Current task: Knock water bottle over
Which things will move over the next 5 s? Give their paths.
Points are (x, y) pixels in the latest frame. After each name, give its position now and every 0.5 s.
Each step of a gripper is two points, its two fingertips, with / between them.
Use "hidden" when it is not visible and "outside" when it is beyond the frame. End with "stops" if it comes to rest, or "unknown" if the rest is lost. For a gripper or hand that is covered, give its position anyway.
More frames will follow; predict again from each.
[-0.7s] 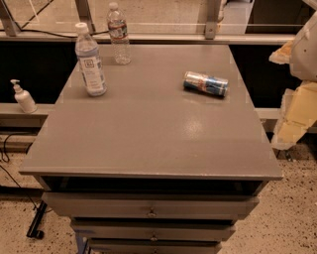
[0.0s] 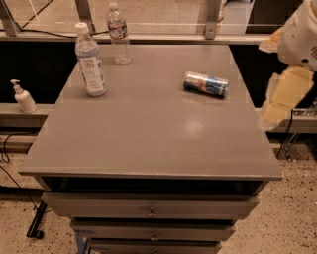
robot gripper with yellow fingers: (264, 128)/(260, 47) (217, 97)/(224, 30) (192, 81)/(206, 21) (178, 72)/(198, 16) (164, 61)/(188, 13) (149, 53)/(173, 13) (134, 48)/(156, 13) (119, 44)/(139, 13) (104, 40)/(122, 13) (94, 37)/(114, 15) (102, 31)/(114, 18)

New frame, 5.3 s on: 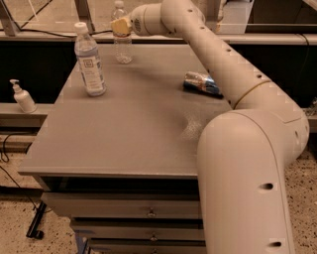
clear water bottle with red-striped label: (122, 33) (130, 26) (139, 25) (148, 28) (156, 41) (164, 70) (176, 88) (184, 95) (181, 93) (175, 93) (171, 98)
robot gripper with yellow fingers: (111, 26)/(116, 19) (118, 17)/(123, 11) (126, 17)/(131, 9) (134, 22)/(138, 11) (140, 36)/(144, 22) (147, 64)/(153, 51) (157, 84)/(162, 71) (163, 94)/(168, 80) (162, 92)/(167, 79) (154, 90)/(163, 73) (144, 95)/(162, 66)

